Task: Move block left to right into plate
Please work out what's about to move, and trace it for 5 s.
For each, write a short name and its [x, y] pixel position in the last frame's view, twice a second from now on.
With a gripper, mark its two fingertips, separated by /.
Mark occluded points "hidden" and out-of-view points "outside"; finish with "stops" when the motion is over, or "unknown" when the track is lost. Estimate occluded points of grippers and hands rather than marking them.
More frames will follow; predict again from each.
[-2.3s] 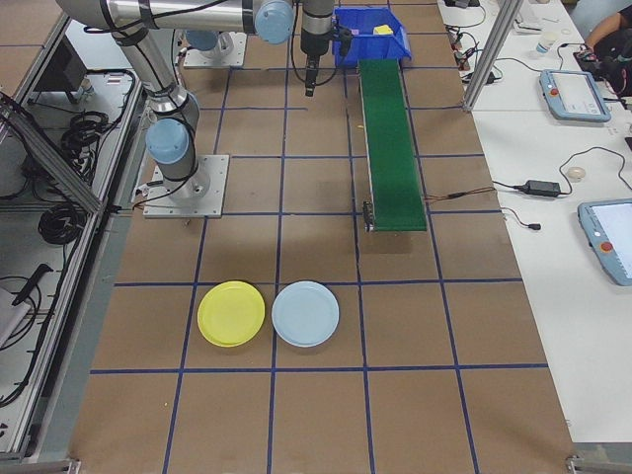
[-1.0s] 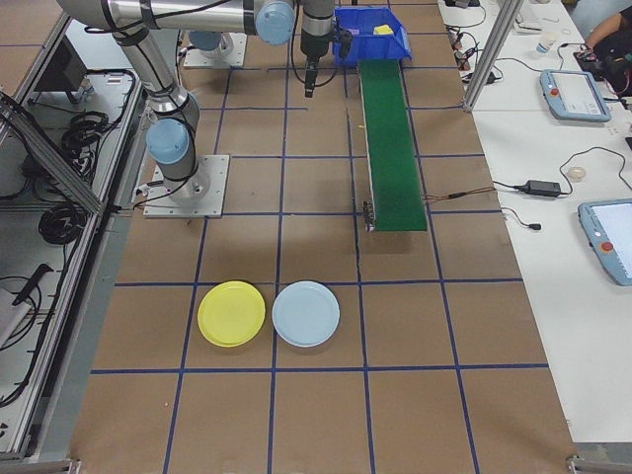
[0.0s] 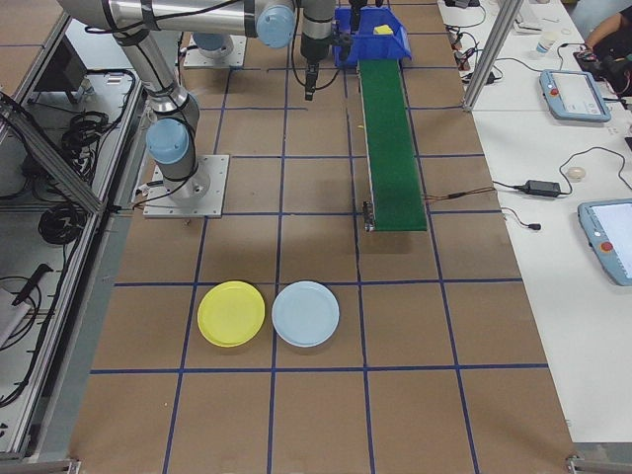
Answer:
purple block: hidden hidden hidden [369, 14] [372, 36] [374, 54] hidden hidden hidden hidden hidden
left gripper: [308, 100]/[310, 90] [308, 100]/[309, 90] [308, 101]/[309, 91] [307, 101]/[309, 92] [308, 102]/[310, 92] [327, 109]/[328, 99] [361, 123]/[363, 112] [369, 122]/[371, 111] [376, 121]/[378, 110] [382, 120]/[384, 110] [380, 124]/[382, 113]
right gripper: [354, 31]/[354, 23] [356, 29]/[356, 22] [360, 26]/[360, 19] [368, 18]/[367, 10] [374, 37]/[373, 29] [376, 56]/[375, 47] outside outside outside [388, 28]/[385, 19] [390, 32]/[382, 26]

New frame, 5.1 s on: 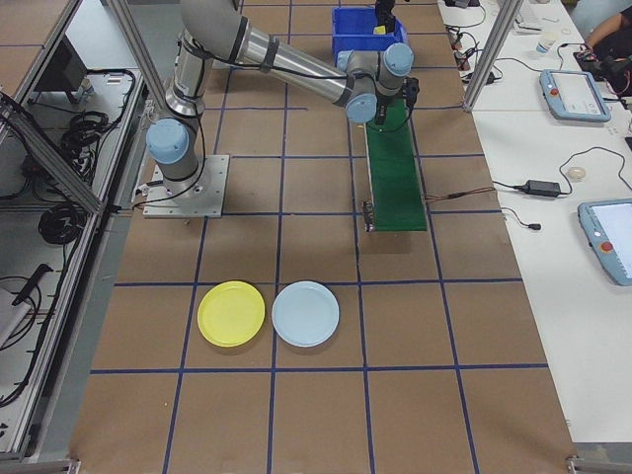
purple block: hidden hidden hidden hidden hidden hidden hidden hidden [325, 288] [314, 297] [302, 306]
yellow block: [383, 33] [382, 23] [380, 14] [379, 15] [377, 27] [376, 39] [378, 47] [379, 56] [380, 64] [381, 69] [382, 74]
left gripper: [379, 124]/[382, 114] [381, 124]/[383, 113] [382, 124]/[385, 113] [384, 126]/[386, 115] [386, 130]/[387, 120] [384, 145]/[384, 134] [368, 198]/[364, 186] [353, 251]/[343, 237] [339, 297]/[326, 282] [343, 281]/[335, 266] [348, 265]/[343, 250]
right gripper: [390, 33]/[382, 27] [387, 24]/[381, 17] [383, 15]/[381, 7] [381, 16]/[380, 8] [379, 29]/[378, 21] [378, 41]/[377, 32] [380, 49]/[379, 40] [381, 57]/[380, 48] [382, 64]/[381, 55] outside outside

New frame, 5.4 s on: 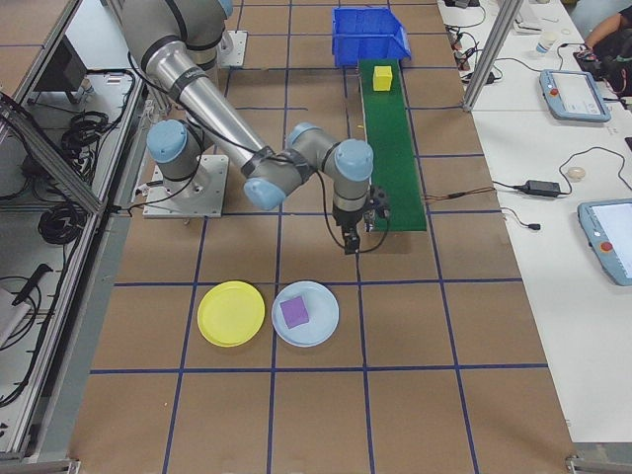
yellow block: [382, 78] hidden hidden [385, 97] [386, 102] [386, 108] [387, 113] [388, 118] [389, 122] [390, 125] [391, 129]
left gripper: [351, 254]/[350, 239] [371, 191]/[371, 178] [382, 157]/[382, 144] [388, 143]/[388, 130] stops

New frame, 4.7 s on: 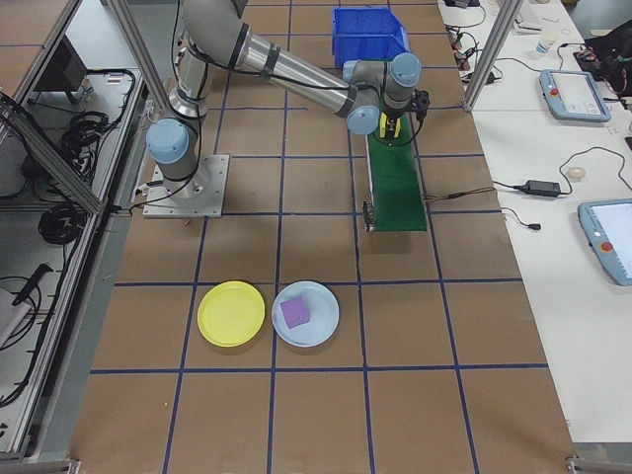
yellow block: [390, 126] [391, 131] [394, 139] [388, 159] [336, 231] [284, 303] [266, 307] [251, 306] [238, 305] stops
left gripper: [389, 139]/[389, 126] [389, 139]/[389, 127] [394, 147]/[393, 134] [388, 167]/[388, 154] [336, 242]/[336, 226] [283, 316]/[284, 299] [282, 307]/[284, 290] [286, 292]/[288, 275] [291, 271]/[294, 256] [304, 209]/[306, 195] [317, 147]/[318, 135]

